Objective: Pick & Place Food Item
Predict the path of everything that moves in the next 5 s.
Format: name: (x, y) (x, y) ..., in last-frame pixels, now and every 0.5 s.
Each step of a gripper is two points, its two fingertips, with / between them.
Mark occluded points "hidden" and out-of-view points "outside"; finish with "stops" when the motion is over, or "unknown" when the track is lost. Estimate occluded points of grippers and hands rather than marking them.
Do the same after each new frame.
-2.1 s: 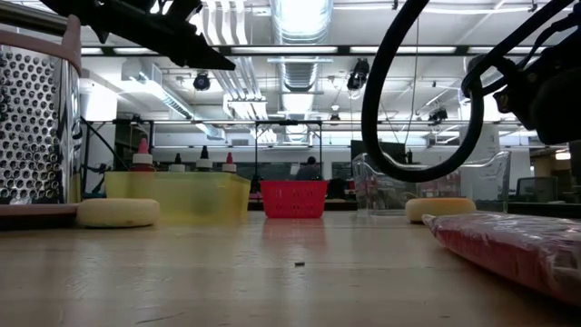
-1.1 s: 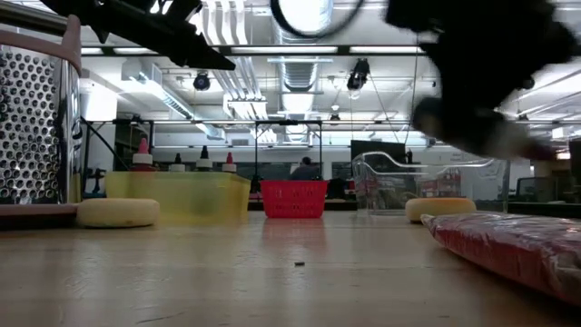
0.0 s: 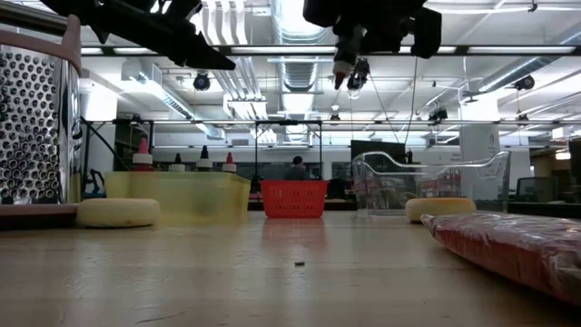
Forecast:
small dark squeeze bottle: (348, 45) (301, 50) (255, 55) (268, 45) (291, 25) (301, 13) (300, 12) (300, 12) (298, 9) (290, 2) (287, 1)
robot's left gripper: (235, 67)/(236, 67) (235, 69)/(235, 68) (234, 69)/(235, 68) (233, 72)/(234, 72) (233, 73)/(234, 72) (247, 38)/(245, 34) (268, 48)/(267, 45) (270, 32)/(269, 29) (244, 17)/(242, 13) (261, 24)/(259, 18) (273, 14)/(270, 8)
robot's right gripper: (339, 45)/(353, 49) (332, 87)/(343, 82) (247, 62)/(247, 59) (252, 18)/(249, 22) (285, 11)/(287, 14) outside outside/(298, 1) (296, 2)/(299, 5) outside/(299, 2) outside outside

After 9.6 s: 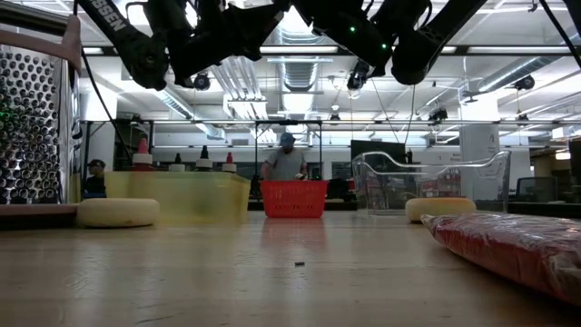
small dark squeeze bottle: (287, 1) (286, 3) (284, 5) (278, 24) (256, 56) (224, 88) (210, 112) (195, 141) (196, 157) (199, 173) (201, 185)
robot's left gripper: (282, 12)/(279, 7) (282, 12)/(279, 6) (282, 18)/(279, 13) (278, 34)/(275, 29) (240, 67)/(240, 63) (207, 83)/(211, 82) (194, 97)/(196, 97) (188, 128)/(187, 127) (192, 142)/(191, 141) (193, 158)/(192, 157) (193, 171)/(192, 170)
robot's right gripper: outside outside outside outside outside outside (270, 4)/(272, 14) (268, 11)/(270, 20) (269, 17)/(271, 26) (268, 45)/(270, 53) (268, 51)/(270, 58)

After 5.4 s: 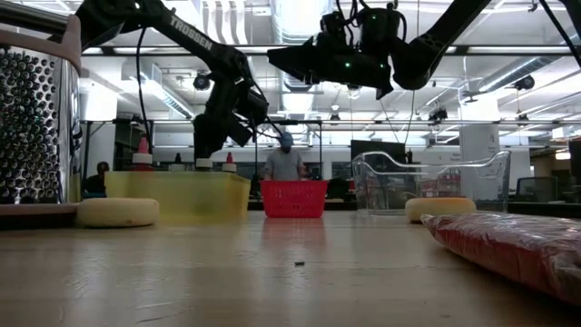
robot's left gripper: (197, 172)/(197, 171) (191, 173)/(191, 172) (193, 173)/(193, 172) (193, 173)/(192, 172) (193, 173)/(193, 172) (192, 173)/(192, 171) (193, 173)/(192, 172) (197, 172)/(197, 170) (199, 170)/(200, 168) (214, 153)/(215, 148) (250, 99)/(248, 91)

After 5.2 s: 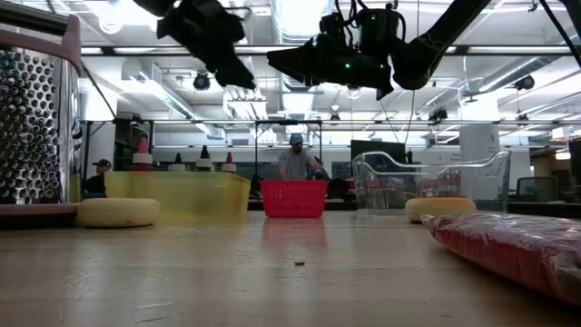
robot's left gripper: (254, 88)/(252, 80) (209, 77)/(218, 74) (194, 87)/(204, 84) stops
robot's right gripper: (267, 54)/(269, 61) (267, 55)/(269, 62) (267, 55)/(269, 62) (267, 55)/(269, 62) (267, 55)/(269, 62) (266, 50)/(267, 62) (263, 58)/(266, 72) (245, 49)/(258, 63) outside/(299, 27) outside outside/(336, 56)

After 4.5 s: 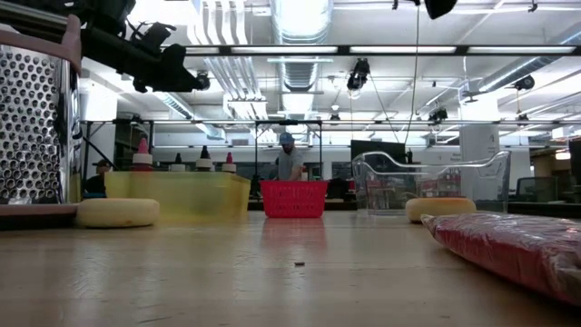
plastic-wrapped red meat package: (519, 250) (519, 250) (519, 250) (519, 250) (520, 251) (523, 253) (525, 253) (519, 249) (500, 215) (453, 154) (397, 98)
robot's right gripper: outside outside/(330, 48) (344, 68)/(425, 98) (393, 140)/(503, 134) (451, 236)/outside (488, 270)/outside (512, 314)/outside (537, 296)/outside (473, 231)/(474, 231) (390, 134)/(390, 135) (338, 74)/(338, 74)

